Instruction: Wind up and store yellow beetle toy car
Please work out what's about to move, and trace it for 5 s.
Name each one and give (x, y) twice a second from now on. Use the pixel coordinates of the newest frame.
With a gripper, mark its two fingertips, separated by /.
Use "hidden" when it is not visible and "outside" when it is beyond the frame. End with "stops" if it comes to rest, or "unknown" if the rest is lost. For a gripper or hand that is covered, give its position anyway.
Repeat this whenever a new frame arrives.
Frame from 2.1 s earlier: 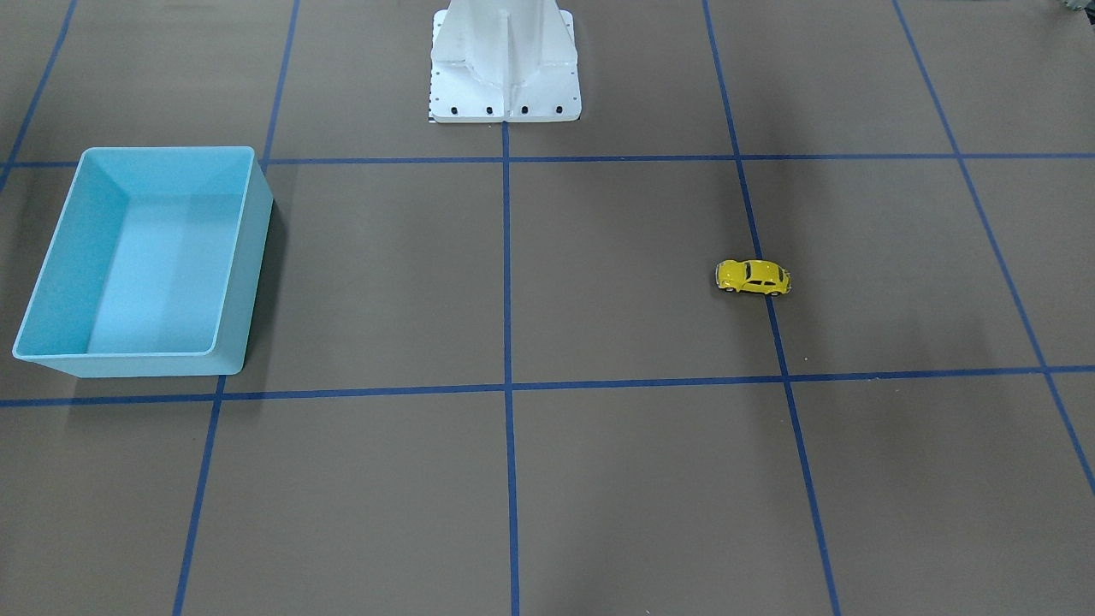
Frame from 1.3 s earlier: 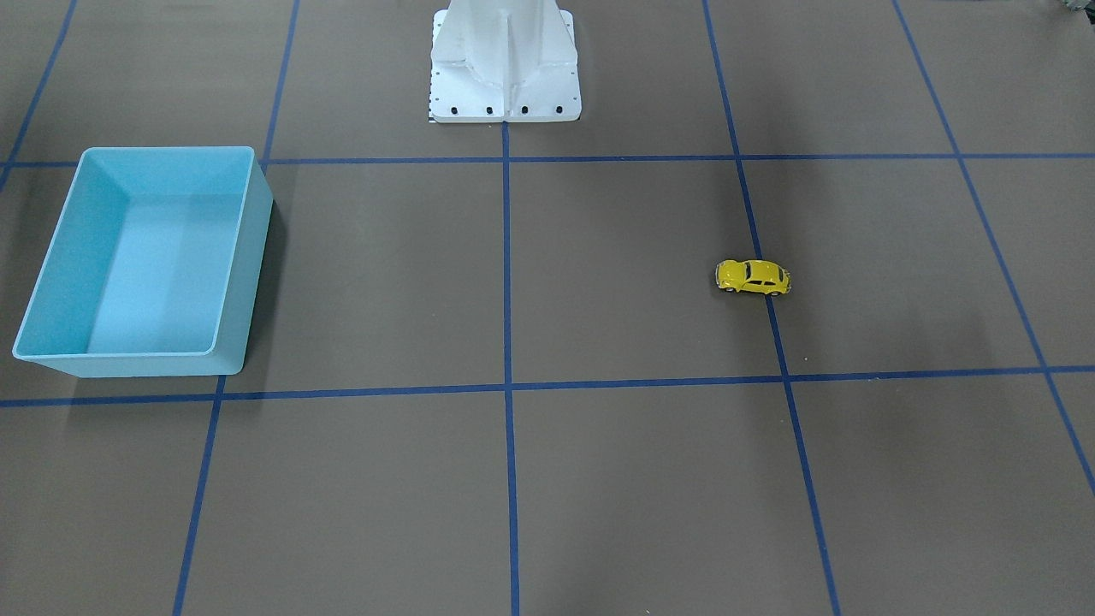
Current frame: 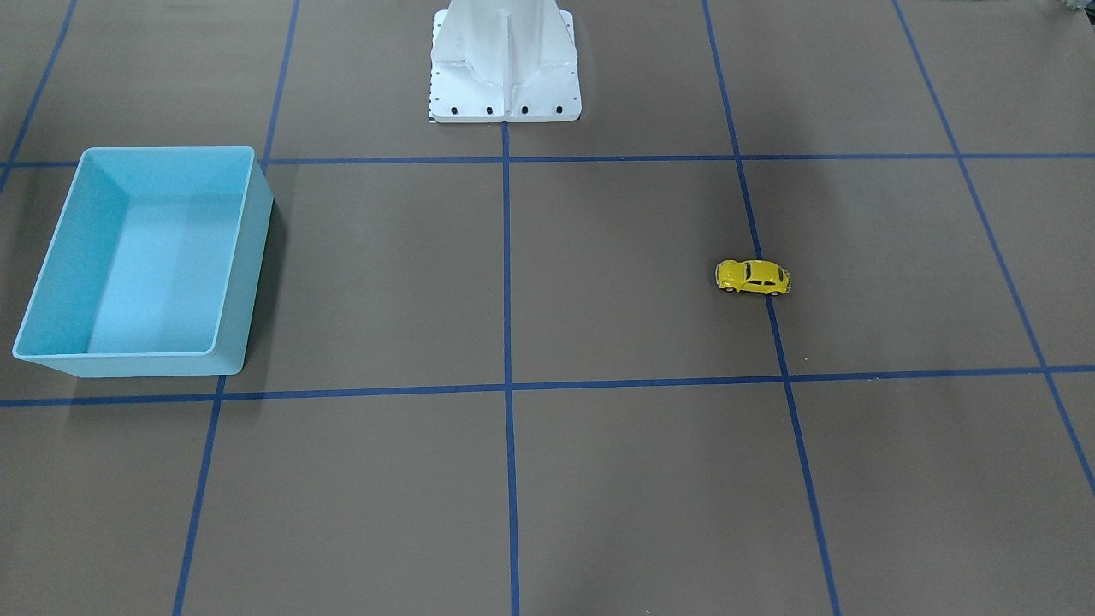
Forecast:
robot's left gripper: outside/(1079, 190) (966, 236)/(907, 199) (845, 219)/(806, 168) (838, 246)/(824, 195) (806, 264)/(799, 216) (763, 272)/(752, 224) (739, 276)/(730, 230) (739, 278)/(731, 233) (740, 283)/(732, 238) (739, 287)/(730, 242) (735, 293)/(729, 248)

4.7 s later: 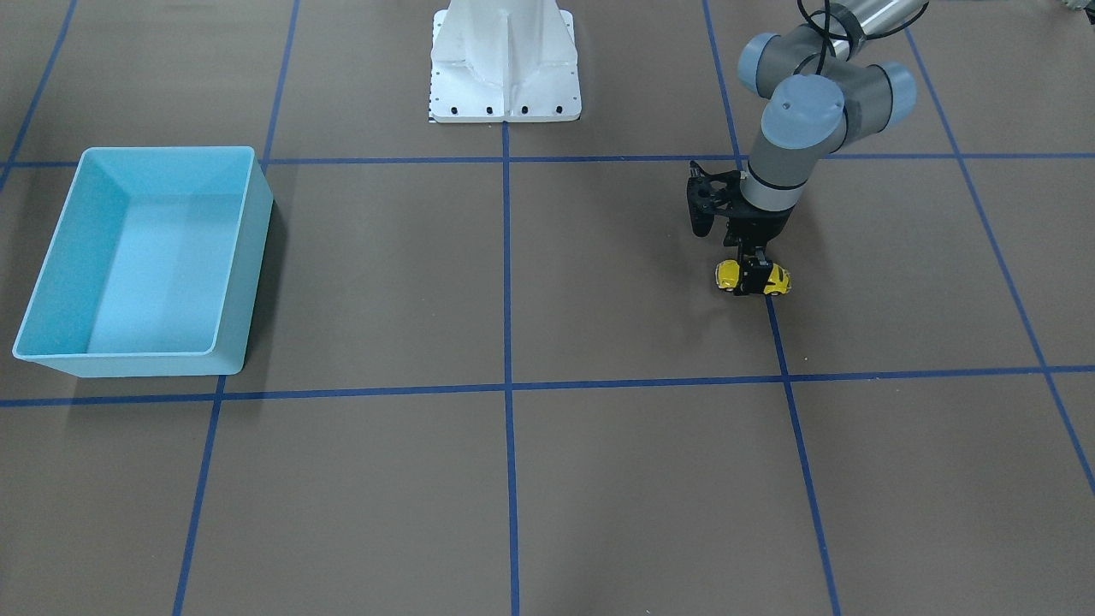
yellow beetle toy car: (753, 277) (754, 275) (755, 274) (756, 272) (743, 268) (731, 264) (720, 260) (722, 262) (724, 263) (725, 264) (734, 261)
robot's left gripper: (737, 290)/(729, 245) (735, 294)/(729, 249) (735, 288)/(731, 261) (738, 284)/(733, 259) (737, 275)/(729, 249) (715, 269)/(705, 243) (705, 272)/(695, 246) (705, 272)/(696, 246) (708, 275)/(699, 249) stops

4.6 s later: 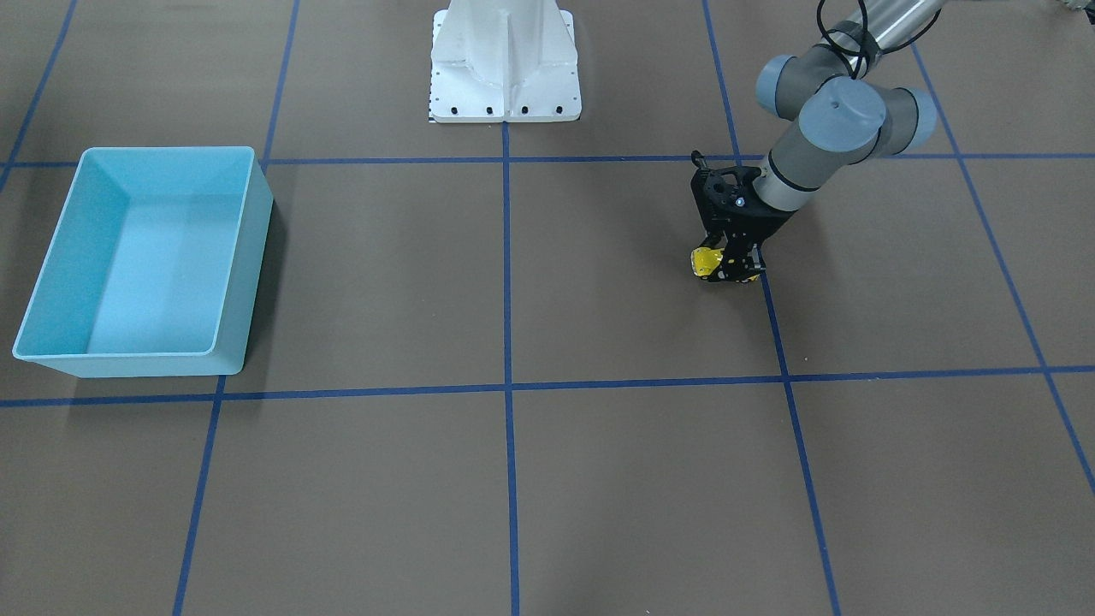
yellow beetle toy car: (725, 264) (735, 261) (745, 258) (756, 255) (767, 251) (778, 248) (788, 245) (799, 243) (811, 241) (817, 240) (823, 239)
robot's left gripper: (710, 276)/(702, 251) (716, 276)/(708, 250) (727, 271)/(720, 246) (739, 266)/(732, 241) (754, 263)/(747, 238) (760, 259)/(754, 235) (772, 258)/(765, 233) (784, 255)/(777, 231) (792, 253)/(786, 229) (795, 253)/(789, 229) (804, 252)/(797, 228)

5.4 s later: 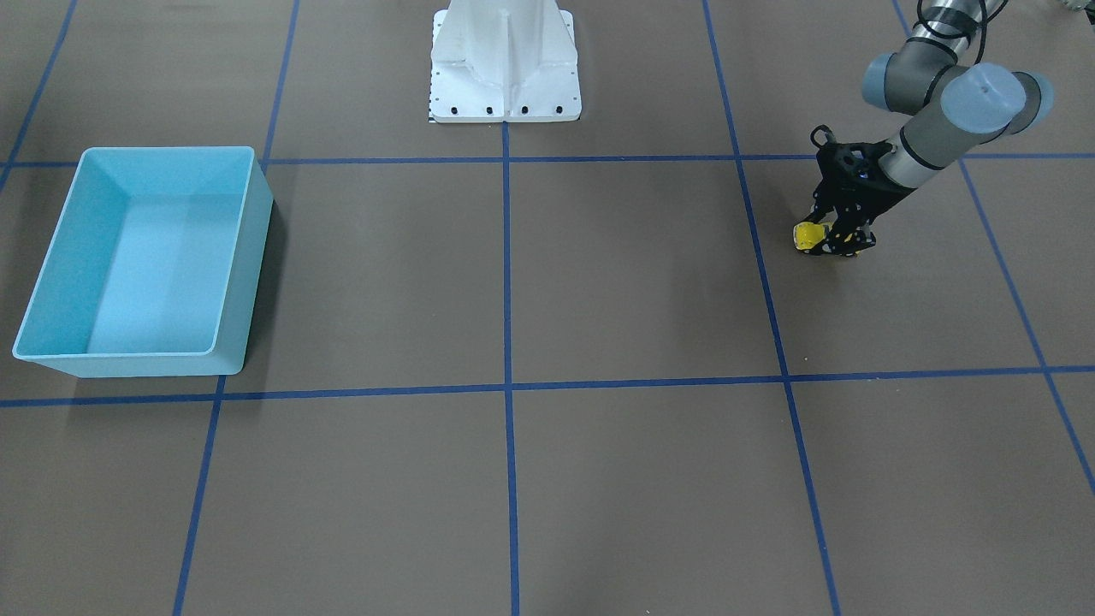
yellow beetle toy car: (828, 238) (751, 237) (640, 236) (310, 233) stops
robot's left gripper: (810, 251)/(803, 226) (828, 261)/(817, 223) (893, 274)/(869, 227) (1004, 281)/(958, 237) (1083, 262)/(1020, 244) outside outside outside stops
robot's right gripper: outside outside outside outside outside outside (44, 234)/outside (226, 150)/(172, 201) (259, 149)/(234, 203) (294, 179)/(283, 225) (310, 180)/(303, 225)

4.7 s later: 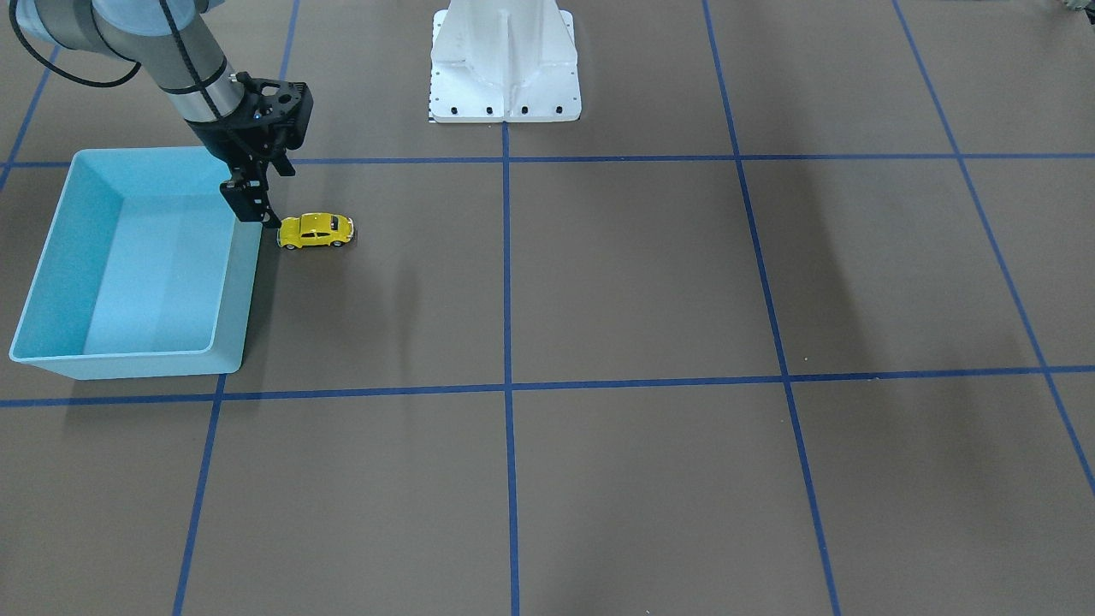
yellow beetle toy car: (317, 229) (317, 229) (317, 229) (317, 229) (317, 229) (317, 230) (323, 231) (317, 224) (282, 196) (215, 187) (144, 209)
robot's right gripper: (302, 177)/(293, 223) (312, 186)/(304, 231) (315, 193)/(308, 238) (322, 194)/(316, 239) (320, 198)/(314, 243) (322, 211)/(317, 243) (328, 219)/(322, 242) (352, 210)/(345, 235) (314, 172)/(306, 200) (184, 175)/(178, 205) (141, 199)/(137, 228)

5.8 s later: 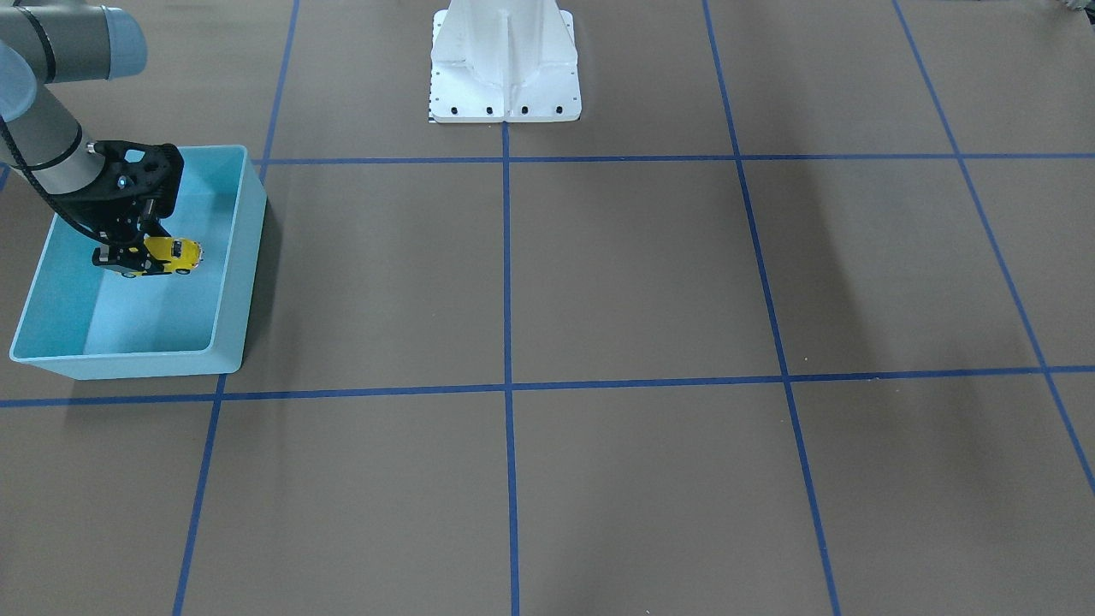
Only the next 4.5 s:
yellow beetle toy car: (161, 257) (168, 258) (175, 260) stops
robot's right gripper: (170, 241)/(164, 267) (181, 238)/(177, 264) (179, 226)/(171, 265) (169, 201)/(147, 255) (82, 167)/(15, 216) outside outside outside stops

